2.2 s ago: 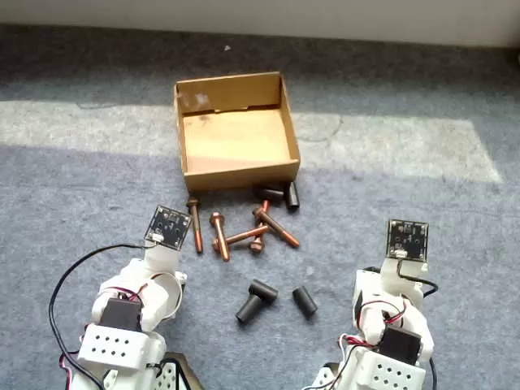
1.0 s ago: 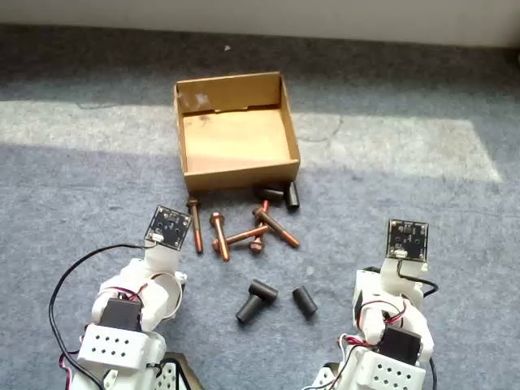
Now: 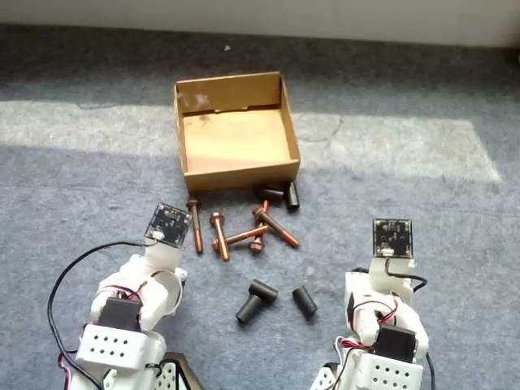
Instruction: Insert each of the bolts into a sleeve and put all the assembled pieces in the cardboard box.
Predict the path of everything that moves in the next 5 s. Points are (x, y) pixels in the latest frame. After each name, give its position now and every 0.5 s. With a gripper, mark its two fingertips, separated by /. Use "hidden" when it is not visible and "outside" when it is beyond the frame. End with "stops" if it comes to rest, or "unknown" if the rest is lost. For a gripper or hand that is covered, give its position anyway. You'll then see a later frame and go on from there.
black sleeve: (292, 195) (292, 195) (292, 195) (292, 195) (292, 195) hidden (305, 211) hidden hidden hidden hidden
copper bolt: (195, 224) (195, 224) (195, 224) (195, 224) (195, 224) (195, 224) (195, 224) (195, 224) (195, 224) (196, 223) (188, 216)
left gripper: (158, 277)/(163, 279) (132, 270)/(137, 271) (132, 270)/(137, 271) (132, 270)/(137, 271) (132, 270)/(137, 271) (131, 269)/(137, 271) (127, 262)/(133, 263) (139, 229)/(155, 233) (168, 216)/(193, 221) (187, 213)/(201, 215) (183, 203)/(194, 205)
right gripper: (356, 271)/(362, 271) (358, 259)/(365, 258) (335, 232)/(348, 228) (286, 208)/(309, 202) (282, 201)/(304, 196) (287, 202)/(302, 198) (297, 210)/(314, 207) (317, 223)/(333, 221) (324, 225)/(340, 223) (325, 225)/(341, 223) (308, 228)/(323, 223)

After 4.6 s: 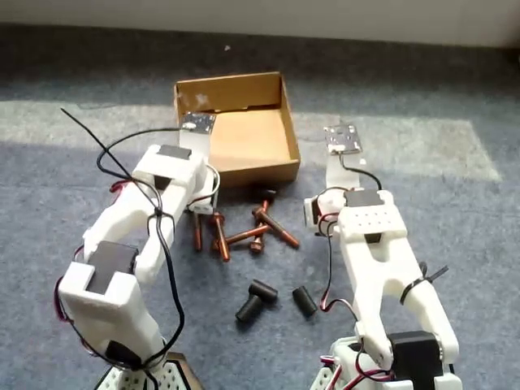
black sleeve: hidden hidden (284, 227) (249, 225) (230, 224) hidden hidden (230, 223) (231, 226) (267, 215) (263, 150)
copper bolt: (196, 223) (187, 214) (176, 188) (180, 157) (204, 166) (213, 180) (222, 193) (224, 197) (230, 220) (267, 213) (263, 149)
left gripper: (190, 212)/(201, 214) (181, 200)/(192, 203) (169, 175)/(182, 176) (171, 150)/(190, 149) (194, 160)/(216, 158) (203, 171)/(225, 172) (212, 182)/(234, 185) (212, 186)/(233, 188) (194, 191)/(230, 201) (126, 215)/(163, 211) (106, 240)/(144, 234)
right gripper: (325, 225)/(341, 223) (303, 229)/(319, 223) (275, 228)/(291, 219) (239, 224)/(255, 213) (218, 223)/(237, 210) (220, 226)/(238, 212) (221, 228)/(239, 213) (219, 225)/(237, 211) (218, 225)/(236, 209) (254, 210)/(275, 200) (251, 145)/(272, 138)

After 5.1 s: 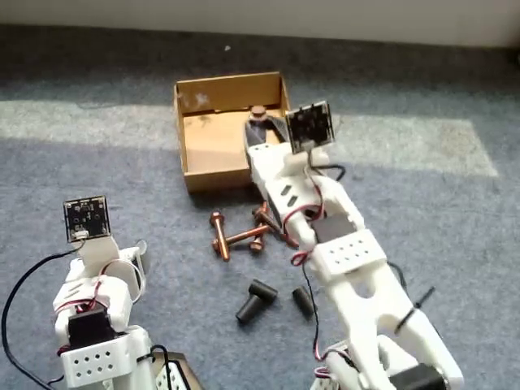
black sleeve: (258, 130) hidden hidden (273, 141) stops
copper bolt: (258, 128) (270, 127) stops
left gripper: (105, 246)/(143, 241) (105, 246)/(143, 241) (105, 246)/(143, 241) (105, 246)/(143, 242) (105, 246)/(143, 243) (105, 246)/(143, 242) (105, 246)/(143, 241) (124, 229)/(164, 226) (163, 212)/(200, 214) (190, 226)/(225, 228) (209, 226)/(225, 227)
right gripper: (247, 124)/(268, 118) (258, 118)/(278, 112) (272, 175)/(295, 168) (286, 266)/(309, 255) (292, 302)/(315, 289) (297, 306)/(313, 297) (304, 279)/(320, 271) (315, 262)/(330, 258) (320, 254)/(336, 251) (320, 253)/(336, 251) (321, 258)/(337, 255)

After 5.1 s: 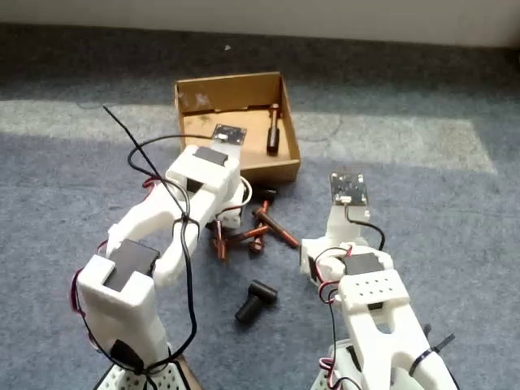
black sleeve: hidden hidden hidden hidden (237, 215) (227, 229) (218, 243) hidden hidden hidden hidden
copper bolt: (219, 235) (193, 223) (181, 193) (168, 164) (167, 152) (183, 168) (199, 183) (205, 188) (209, 191) (213, 194) (219, 199)
left gripper: (212, 225)/(224, 227) (188, 210)/(201, 213) (173, 185)/(190, 183) (159, 159)/(179, 154) (156, 150)/(179, 143) (172, 164)/(195, 159) (189, 178)/(212, 175) (195, 183)/(218, 181) (199, 186)/(221, 184) (202, 188)/(224, 187) (209, 191)/(231, 192)
right gripper: (321, 258)/(337, 256) (321, 258)/(337, 256) (285, 239)/(303, 234) (248, 220)/(270, 212) (223, 214)/(245, 203) (214, 230)/(235, 216) (206, 245)/(224, 228) (205, 253)/(222, 234) (205, 258)/(223, 239) (206, 263)/(224, 244) (212, 259)/(230, 240)

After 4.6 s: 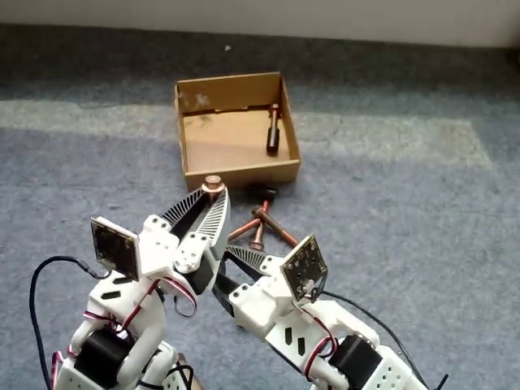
black sleeve: hidden hidden hidden hidden (239, 236) (242, 236) (269, 222) (248, 154) (254, 138) (271, 133) (262, 156)
copper bolt: (214, 195) (220, 200) (226, 208) (230, 222) (239, 233) (242, 232) (269, 219) (248, 152) (254, 136) (271, 135) (264, 157)
left gripper: (203, 188)/(225, 188) (210, 192)/(233, 193) (216, 197)/(239, 200) (214, 209)/(241, 216) (183, 216)/(222, 233) (99, 226)/(141, 221) (130, 250)/(142, 250) stops
right gripper: (206, 264)/(224, 245) (214, 257)/(232, 239) (220, 251)/(239, 234) (224, 247)/(243, 231) (228, 237)/(249, 223) (229, 234)/(253, 223) (255, 214)/(279, 211) (234, 149)/(257, 145) (242, 135)/(263, 130) (259, 134)/(279, 128) (262, 150)/(286, 146)

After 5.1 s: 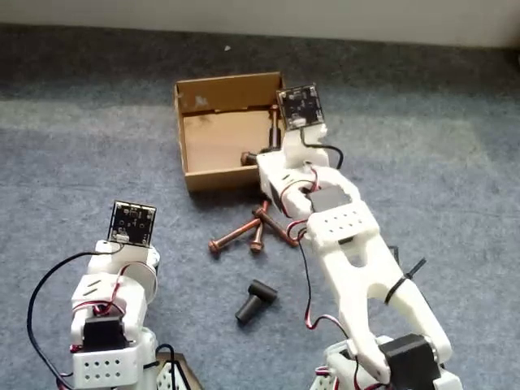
black sleeve: (249, 309) (249, 309) (249, 309) (249, 309) (249, 309) (249, 309) (248, 308) (245, 302) (239, 295) (234, 294) (234, 294)
right gripper: (262, 154)/(287, 149) (273, 158)/(298, 154) (284, 162)/(309, 158) (291, 171)/(315, 167) (292, 188)/(315, 181) (264, 278)/(285, 263) (255, 303)/(275, 286) (256, 302)/(274, 287) (264, 304)/(279, 292) (268, 302)/(282, 291) (279, 272)/(295, 265)

